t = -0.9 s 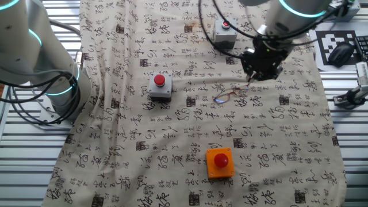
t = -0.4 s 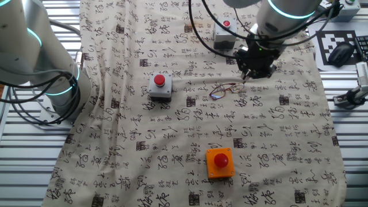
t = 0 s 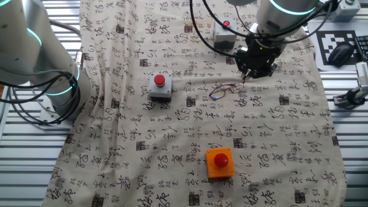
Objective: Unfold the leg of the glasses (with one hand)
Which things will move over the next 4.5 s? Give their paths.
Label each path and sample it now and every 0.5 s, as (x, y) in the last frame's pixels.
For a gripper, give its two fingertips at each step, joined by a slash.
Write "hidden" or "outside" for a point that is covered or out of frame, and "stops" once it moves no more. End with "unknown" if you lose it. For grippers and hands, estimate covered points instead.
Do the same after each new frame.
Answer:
red-framed glasses: (227, 89) (231, 89) (235, 86) stops
gripper: (244, 79)/(245, 80) (249, 76)/(250, 77) (251, 73)/(252, 74) (251, 75)/(252, 76) (251, 75)/(254, 76) (247, 70)/(258, 76) (255, 80)/(262, 84) (258, 87)/(258, 87) (253, 93)/(253, 93) (265, 111)/(265, 111)

